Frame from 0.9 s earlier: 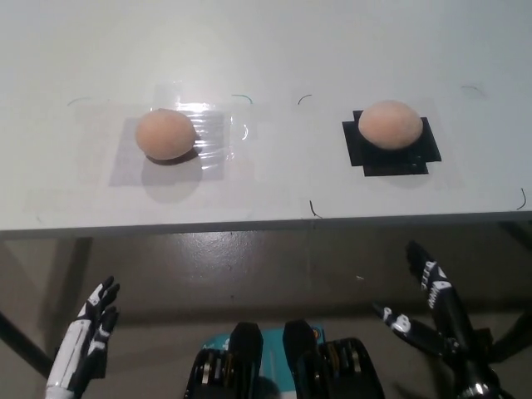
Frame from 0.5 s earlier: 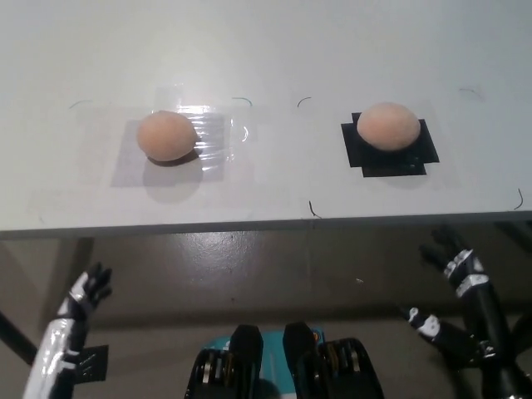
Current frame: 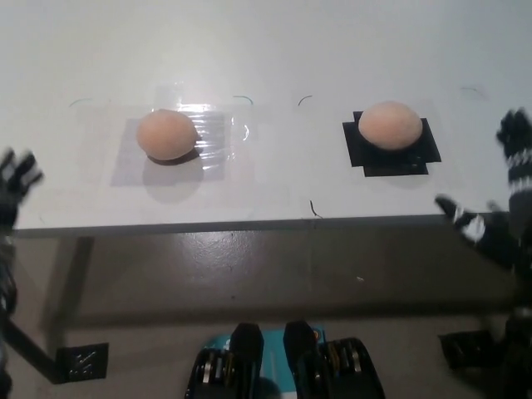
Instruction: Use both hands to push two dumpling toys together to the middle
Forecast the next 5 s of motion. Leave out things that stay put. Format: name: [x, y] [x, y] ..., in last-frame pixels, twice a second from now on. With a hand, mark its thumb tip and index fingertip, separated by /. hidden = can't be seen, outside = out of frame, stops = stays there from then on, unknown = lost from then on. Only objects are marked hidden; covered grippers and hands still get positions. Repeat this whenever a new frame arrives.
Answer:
peach plush dumpling toy: [165, 135] [163, 133] [162, 131] [162, 131] [162, 131] [169, 132] [196, 140] [205, 144] [236, 145] [253, 151] [253, 153]
peach plush dumpling toy: [390, 126] [392, 123] [393, 121] [393, 121] [393, 121] [389, 121] [386, 121] [367, 123] [340, 129] [314, 135] [302, 140]
left robot hand: [10, 198]/[10, 151] outside outside [48, 10]/[70, 19] [76, 42]/[99, 49] [111, 68]/[134, 72] [138, 100]/[156, 102] [151, 104]/[168, 103] [196, 107]/[209, 105] [227, 103]/[236, 104] [235, 101]/[242, 103]
right robot hand: [438, 199]/[510, 114] [467, 74]/[524, 24] [471, 3]/[502, 0] [435, 44]/[470, 33] [403, 77]/[439, 62] [395, 75]/[434, 54] [392, 86]/[431, 64] [369, 111]/[407, 91] [338, 118]/[374, 98] [310, 120]/[343, 101] [292, 123]/[327, 102]

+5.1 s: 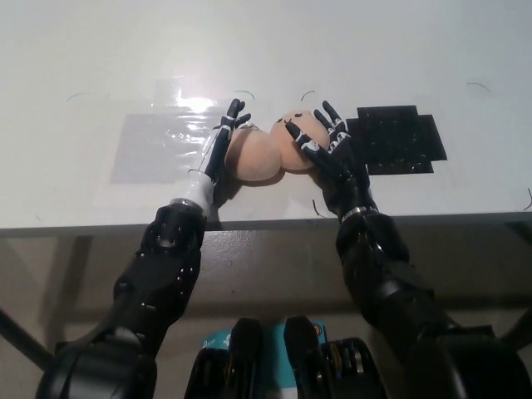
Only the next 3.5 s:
peach plush dumpling toy: [300, 140] [307, 132] [312, 127] stops
left robot hand: [236, 101]/[243, 103] [232, 101]/[235, 99] [195, 109]/[201, 94] [184, 95]/[192, 61] [166, 131]/[168, 96] [115, 238]/[129, 173] [101, 299]/[109, 254] [106, 328]/[105, 308]
right robot hand: [288, 124]/[325, 102] [302, 115]/[342, 86] [331, 98]/[375, 63] [349, 85]/[396, 44] [398, 125]/[446, 69] [438, 219]/[494, 134] [416, 294]/[462, 220] [397, 337]/[434, 277]

